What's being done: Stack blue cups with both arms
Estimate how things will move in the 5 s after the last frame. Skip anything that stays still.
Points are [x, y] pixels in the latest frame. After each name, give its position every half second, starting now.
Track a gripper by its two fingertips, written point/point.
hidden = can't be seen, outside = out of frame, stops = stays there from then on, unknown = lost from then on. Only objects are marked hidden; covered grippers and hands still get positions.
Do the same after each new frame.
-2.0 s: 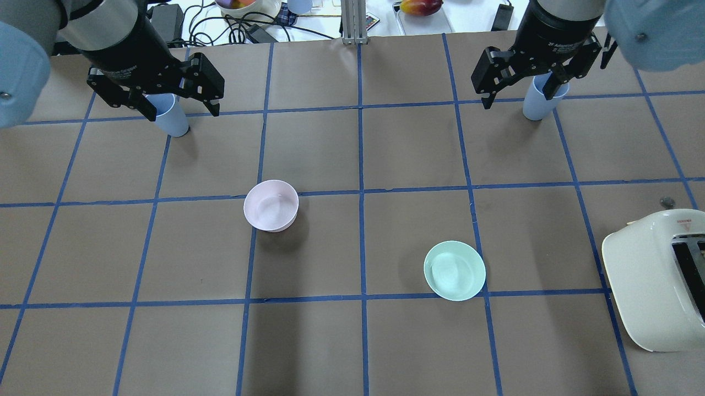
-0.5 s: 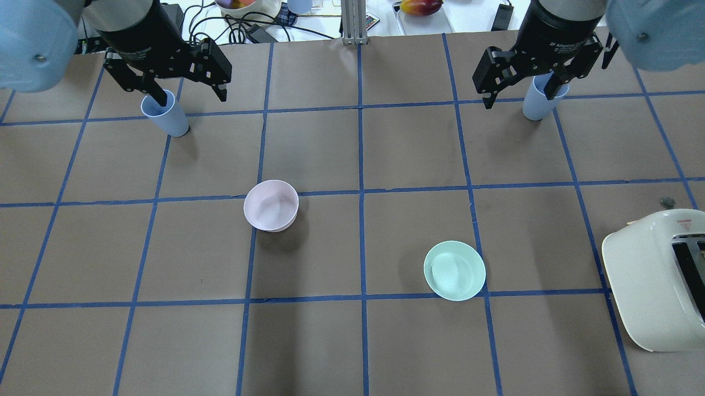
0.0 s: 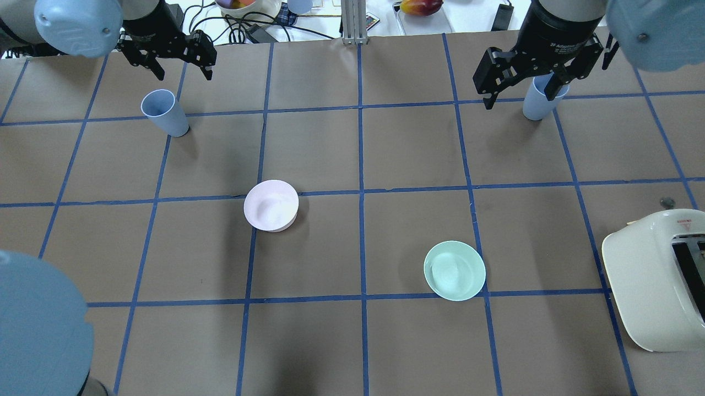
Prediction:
blue cup: [166, 113] [166, 113] [166, 113] [166, 113] [179, 100] [253, 92] [344, 119] [357, 162] [360, 166] stops
robot's left gripper: [165, 77]/[208, 76] [159, 87]/[197, 89] [158, 101]/[193, 103] [173, 107]/[183, 108] [177, 97]/[179, 97] [266, 83]/[268, 83] [359, 113]/[360, 113] [373, 155]/[375, 155] [374, 164]/[376, 164] [364, 148]/[382, 148] [313, 106]/[363, 102]
robot's right gripper: [489, 105]/[545, 97] [488, 105]/[544, 97] [488, 105]/[544, 97] [488, 106]/[544, 98] [491, 105]/[547, 97] [529, 96]/[585, 91] [577, 75]/[627, 71] [576, 53]/[620, 49] [559, 64]/[598, 61] [552, 80]/[588, 77] [552, 88]/[578, 86]

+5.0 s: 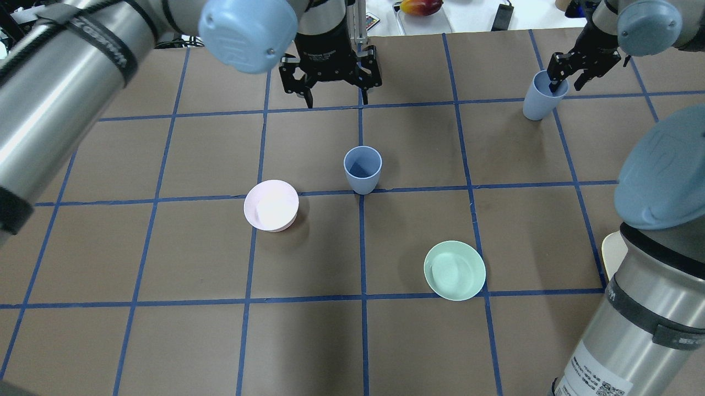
blue cup: [544, 95] [544, 92] [516, 81] [449, 85] [392, 114] [355, 134] [359, 136] [359, 138] [360, 140] [361, 144] [362, 150]
robot's left gripper: [312, 106]/[362, 102] [239, 147]/[299, 146] [192, 145]/[250, 143] [166, 113]/[223, 110] [165, 110]/[222, 106] stops
robot's right gripper: [552, 88]/[578, 86] [561, 89]/[563, 88] [546, 71]/[548, 71] [456, 80]/[458, 80] [391, 115]/[393, 115] [375, 132]/[378, 132] [379, 133]/[381, 133] [380, 134]/[382, 135] [380, 137]/[383, 137] [380, 139]/[383, 139] [378, 131]/[395, 132]

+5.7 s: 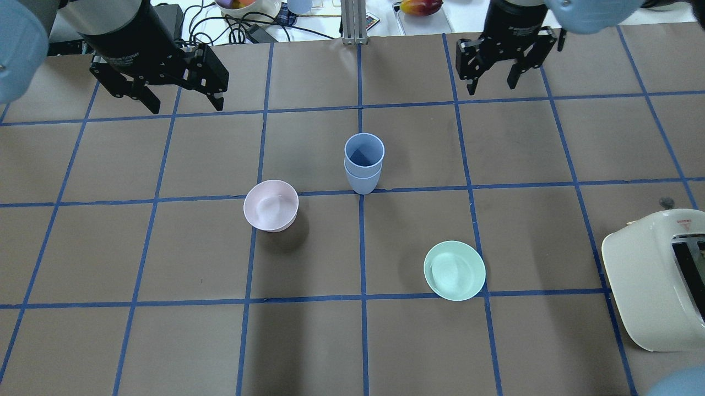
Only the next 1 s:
robot's right gripper: [472, 92]/[507, 86] [494, 101]/[549, 88] [495, 98]/[550, 85]

